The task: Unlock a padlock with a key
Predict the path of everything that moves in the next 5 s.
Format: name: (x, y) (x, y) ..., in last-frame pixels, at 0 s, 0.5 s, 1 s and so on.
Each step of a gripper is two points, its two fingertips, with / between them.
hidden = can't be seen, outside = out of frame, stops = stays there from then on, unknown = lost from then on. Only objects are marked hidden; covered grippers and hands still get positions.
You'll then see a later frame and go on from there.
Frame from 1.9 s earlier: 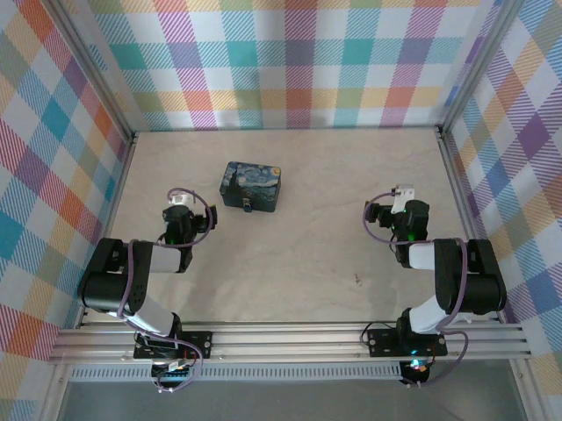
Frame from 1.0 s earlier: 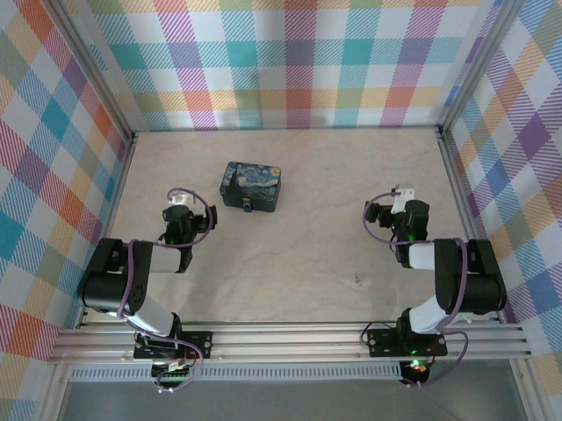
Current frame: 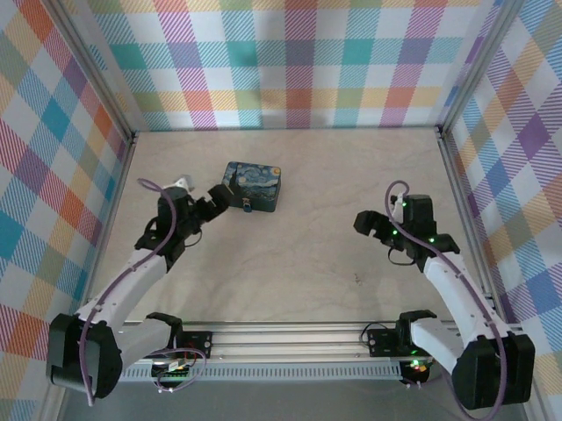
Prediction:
small metal key: (357, 280) (357, 280) (357, 280) hidden hidden hidden hidden hidden (324, 215) (318, 208) (314, 204)
robot's left gripper: (204, 201)/(227, 188) (242, 203)/(265, 193) (247, 205)/(271, 195) (246, 205)/(270, 195) (244, 202)/(268, 192) (242, 202)/(266, 191) (240, 202)/(264, 192) (256, 191)/(275, 183) (296, 179)/(305, 181) (311, 187)/(316, 192) (315, 192)/(317, 194)
robot's right gripper: (361, 219)/(385, 228) (357, 259)/(377, 267) (357, 273)/(370, 277) (356, 275)/(366, 277) (357, 277)/(364, 278) (359, 277)/(363, 278) (359, 273)/(359, 273) (345, 243)/(345, 243) (327, 209)/(327, 209) (319, 202)/(319, 202) (319, 202)/(319, 202)

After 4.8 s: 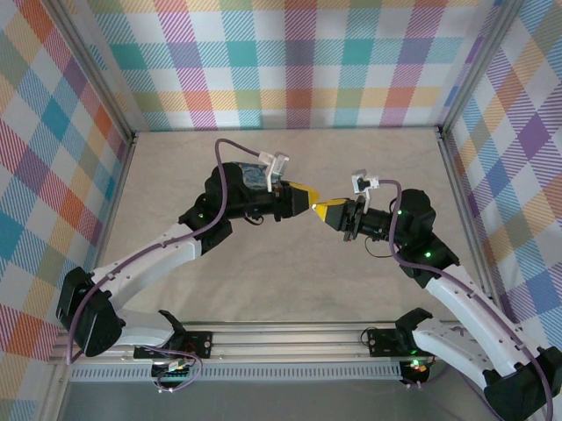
blue Starry Night tin box: (250, 186) (250, 186) (250, 186) (250, 186) (250, 186) (250, 186) (250, 186) (250, 186) (258, 190) (271, 196) (284, 202)
small blue padlock: hidden hidden hidden hidden hidden hidden hidden (248, 207) (253, 210) (262, 216) (270, 222)
small metal key: (314, 204) (314, 204) (314, 205) (315, 206) (317, 207) (321, 211) (327, 218) (333, 225) (340, 228) (348, 229) (356, 229)
robot's left gripper: (315, 190)/(317, 193) (316, 193)/(316, 193) (316, 191)/(316, 192) (315, 190)/(315, 190) (313, 188)/(316, 190) (279, 177)/(302, 182) (259, 178)/(288, 179) (266, 176)/(294, 180) (269, 179)/(296, 183) (281, 187)/(308, 193) (297, 200)/(324, 208)
robot's right gripper: (319, 202)/(319, 202) (319, 202)/(319, 202) (314, 204)/(317, 202) (315, 203)/(316, 202) (317, 203)/(317, 203) (330, 219)/(330, 219) (338, 227)/(338, 227) (339, 230)/(339, 230) (342, 232)/(343, 231) (349, 235)/(349, 235) (360, 233)/(361, 233)

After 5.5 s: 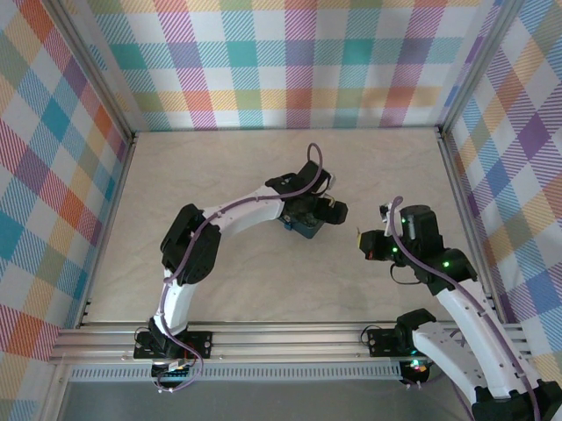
small metal key: (358, 232) (358, 233) (350, 232) (335, 221) (320, 211) (308, 206) stops
robot's left gripper: (316, 204)/(343, 214) (315, 203)/(341, 212) (281, 188)/(308, 192) (246, 206)/(270, 201) (244, 218)/(264, 212) (253, 222)/(269, 217) (264, 224)/(277, 221) (273, 222)/(285, 223) (279, 217)/(290, 219) (285, 219)/(293, 220) (289, 220)/(296, 222)
robot's right gripper: (363, 236)/(363, 236) (363, 237)/(363, 237) (355, 234)/(355, 234) (338, 224)/(338, 224) (323, 213)/(323, 213) (309, 203)/(309, 203) (308, 207)/(308, 207) stops

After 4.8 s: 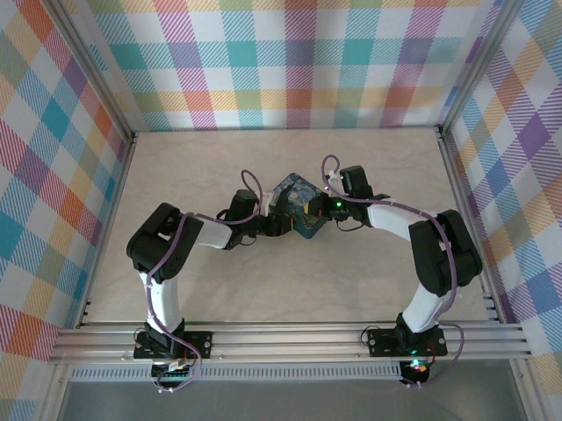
small metal key: (305, 205) (305, 205) (305, 205) (304, 205) (307, 212) (315, 232) (316, 238) (314, 242) stops
robot's left gripper: (287, 219)/(295, 221) (290, 221)/(297, 222) (290, 220)/(297, 220) (292, 221)/(298, 221) (299, 225)/(303, 224) (300, 228)/(304, 226) stops
robot's right gripper: (307, 208)/(307, 208) (307, 208)/(307, 208) (307, 207)/(307, 207) (307, 207)/(307, 207) (311, 194)/(311, 194) (324, 231)/(324, 231) (317, 248)/(318, 248) (317, 250)/(317, 250) (315, 245)/(315, 245) stops

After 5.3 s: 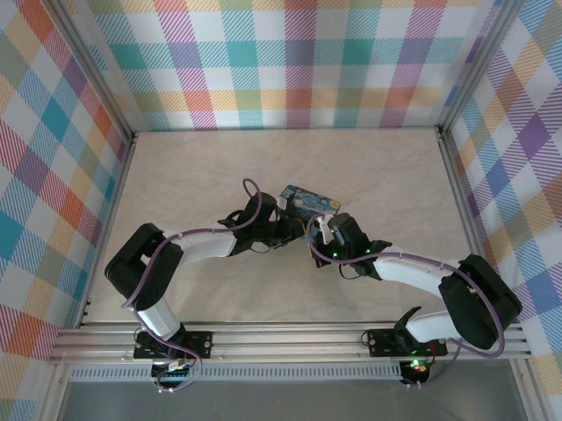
robot's right gripper: (312, 244)/(313, 244) (312, 242)/(312, 242) (311, 240)/(311, 240) (310, 238)/(310, 238) (309, 237)/(309, 237) (308, 238)/(308, 238) (308, 238)/(308, 238) (308, 238)/(308, 238) (308, 238)/(308, 238) (307, 235)/(307, 235) (305, 234)/(306, 234)

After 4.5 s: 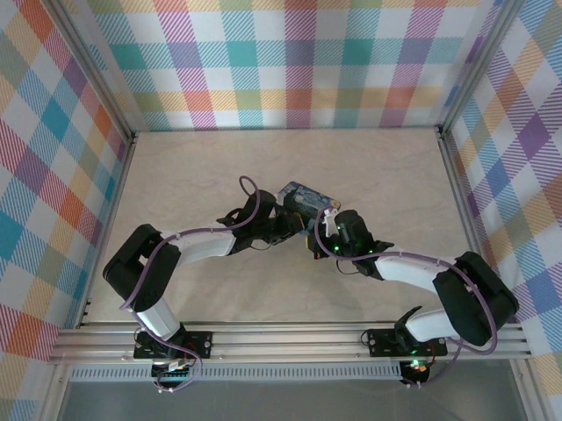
small blue padlock: (304, 232) (303, 231) (306, 229) (308, 229) (308, 230) (305, 233) (301, 237) (298, 240) (300, 243) stops
robot's left gripper: (300, 226)/(304, 224) (300, 225)/(304, 223) (302, 224)/(306, 222) (304, 225)/(308, 223) (306, 227)/(312, 223) (302, 234)/(314, 227) (285, 230)/(299, 221) (279, 242)/(287, 232) (291, 246)/(296, 237) (300, 241)/(303, 234) (302, 239)/(303, 235)

